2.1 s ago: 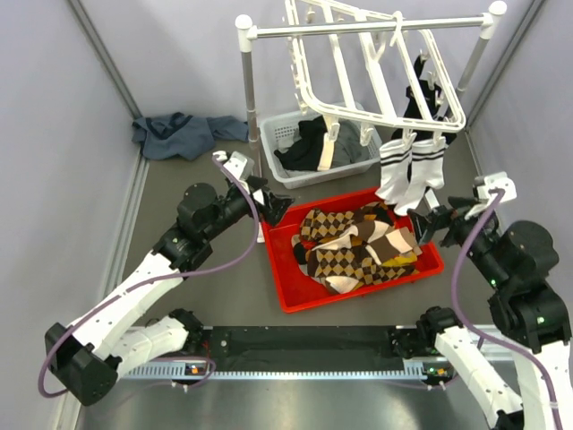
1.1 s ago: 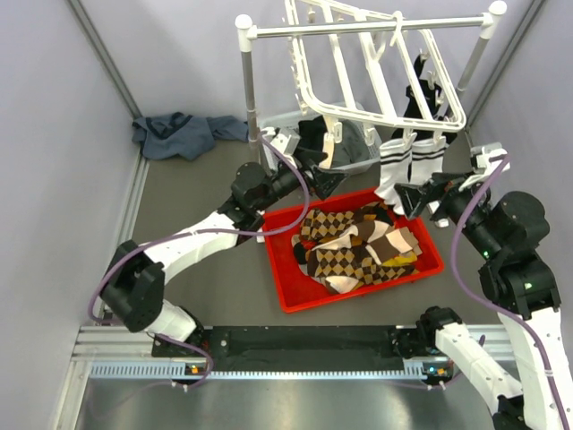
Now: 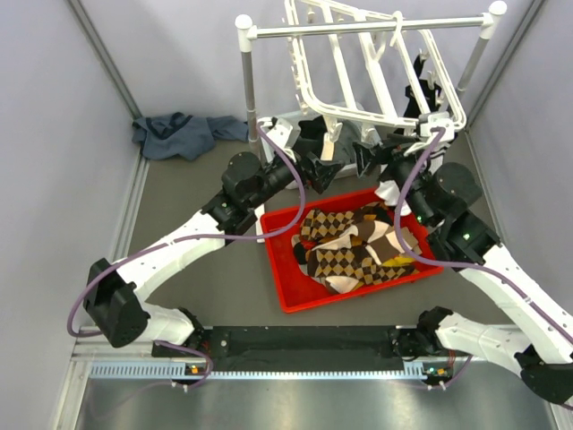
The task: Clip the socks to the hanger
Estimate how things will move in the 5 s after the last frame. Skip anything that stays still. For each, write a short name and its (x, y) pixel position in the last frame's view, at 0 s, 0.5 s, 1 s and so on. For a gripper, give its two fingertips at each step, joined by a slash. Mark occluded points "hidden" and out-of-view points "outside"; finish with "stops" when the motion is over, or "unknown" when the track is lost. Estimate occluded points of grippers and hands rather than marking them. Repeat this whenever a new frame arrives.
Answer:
robot's left gripper: (319, 143)/(344, 162) (317, 147)/(342, 165) (322, 150)/(346, 170) (348, 154)/(368, 175) (367, 137)/(385, 158) (381, 132)/(391, 148) (391, 142)/(393, 145) (394, 144)/(397, 147) stops
robot's right gripper: (355, 140)/(386, 134) (362, 130)/(382, 128) (376, 130)/(377, 130) (388, 133)/(389, 133) (392, 136)/(392, 136) (394, 137)/(395, 137) (395, 138)/(398, 137) (394, 136)/(415, 133) (396, 133)/(419, 129) (389, 135)/(411, 132) (389, 130)/(408, 128)

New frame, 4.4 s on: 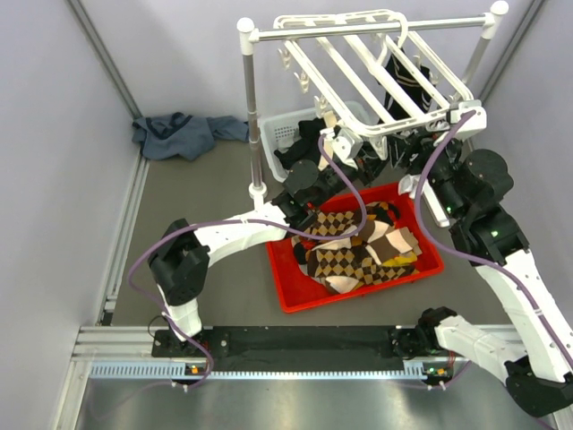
brown and cream striped sock: (348, 237) (348, 237) (348, 237) (348, 237) (348, 237) (343, 241) (329, 249) stops
robot's left gripper: (395, 145)/(398, 149) (395, 146)/(399, 149) (395, 147)/(399, 150) (366, 175)/(382, 193) (341, 219)/(359, 237) (329, 244)/(330, 245) (298, 244)/(313, 259) (343, 224)/(355, 236) (349, 232)/(358, 242) (354, 230)/(361, 238) (359, 236)/(359, 236)
robot's right gripper: (390, 134)/(412, 130) (388, 131)/(408, 128) (400, 129)/(402, 129) (404, 131)/(406, 131) (403, 133)/(405, 133) (403, 134)/(405, 134) stops

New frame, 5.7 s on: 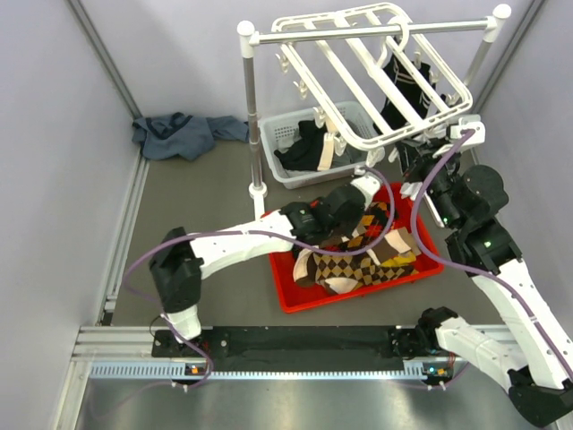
brown and cream striped sock: (324, 249) (333, 222) (361, 195) (361, 189) (364, 189) (368, 188) (367, 186) (367, 186) (376, 188) (370, 185) (369, 184)
robot's left gripper: (352, 219)/(352, 219) (349, 191)/(349, 191) (370, 164)/(370, 164) (370, 160)/(370, 160) (372, 160)/(372, 160) (372, 159)/(372, 159) (374, 156)/(374, 156) (374, 155)/(374, 155) (370, 155)/(375, 162) (351, 147)/(366, 166) (355, 134)/(368, 151)
robot's right gripper: (401, 139)/(402, 139) (399, 141)/(400, 141) (395, 142)/(396, 142) (394, 142)/(395, 141) (390, 141)/(392, 141) (388, 142)/(389, 142) (387, 141)/(388, 141) (384, 141)/(392, 139) (382, 146)/(400, 142) (391, 144)/(413, 141) (394, 150)/(422, 146)

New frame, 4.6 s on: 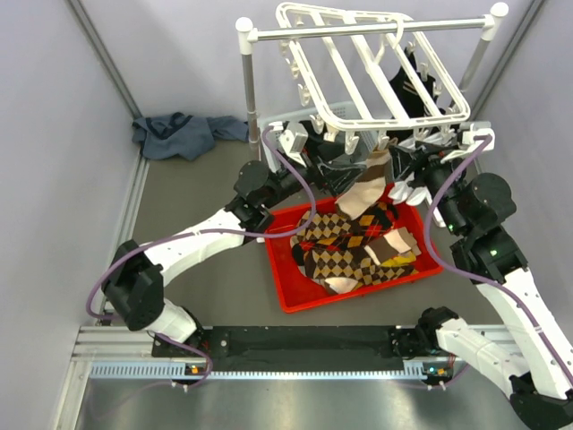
brown and cream striped sock: (368, 185) (371, 182) (383, 185) (395, 193) (386, 190) stops
robot's left gripper: (351, 146)/(366, 166) (358, 135)/(368, 147) (377, 155)/(380, 158) (381, 158)/(385, 160) (383, 155)/(387, 158) (381, 156)/(385, 158) (375, 170)/(394, 184) (360, 148)/(382, 169) (365, 141)/(381, 162) (375, 146)/(380, 154) (379, 151)/(383, 155)
robot's right gripper: (392, 144)/(415, 141) (395, 151)/(424, 147) (391, 159)/(420, 147) (387, 157)/(410, 149) (388, 148)/(402, 146) (390, 147)/(393, 147) (393, 141)/(393, 141) (391, 141)/(391, 141) (389, 143)/(389, 143) (387, 143)/(387, 143) (380, 150)/(399, 142)

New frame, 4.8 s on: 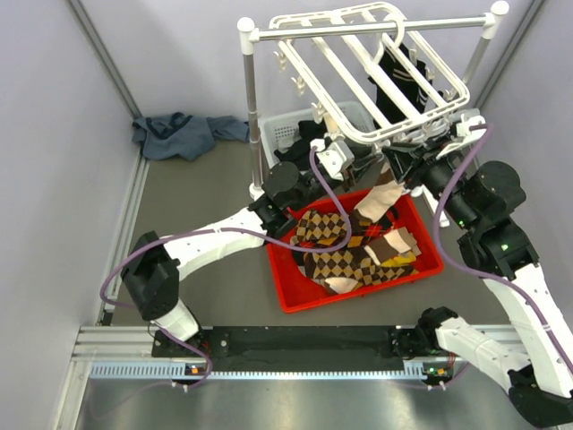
brown and cream striped sock: (387, 247) (387, 247) (387, 247) (387, 247) (387, 247) (387, 247) (387, 247) (384, 247) (372, 247) (362, 247) (357, 248)
robot's left gripper: (378, 150)/(381, 154) (380, 153)/(383, 157) (383, 156)/(387, 160) (376, 156)/(388, 167) (351, 200)/(368, 219) (380, 244)/(393, 259) (378, 253)/(386, 263) (373, 258)/(373, 258) (351, 253)/(351, 253) (345, 256)/(353, 268) (364, 242)/(375, 256)

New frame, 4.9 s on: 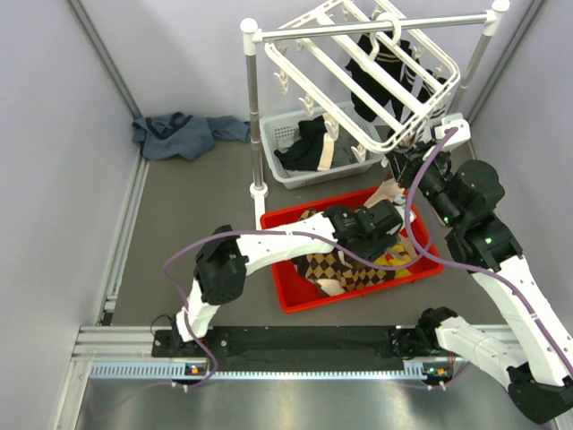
brown and cream striped sock: (357, 248) (357, 248) (357, 248) (355, 246) (352, 244) (350, 242) (345, 231) (349, 202) (355, 192) (360, 192) (361, 193)
robot's left gripper: (360, 241)/(371, 256) (364, 251)/(371, 260) (366, 254)/(368, 256) (361, 251)/(366, 256) (356, 244)/(362, 250) (358, 247)/(358, 247) (347, 226)/(347, 226) (354, 190)/(354, 190) (360, 182)/(360, 182) (367, 177)/(367, 177) (370, 173)/(370, 173)

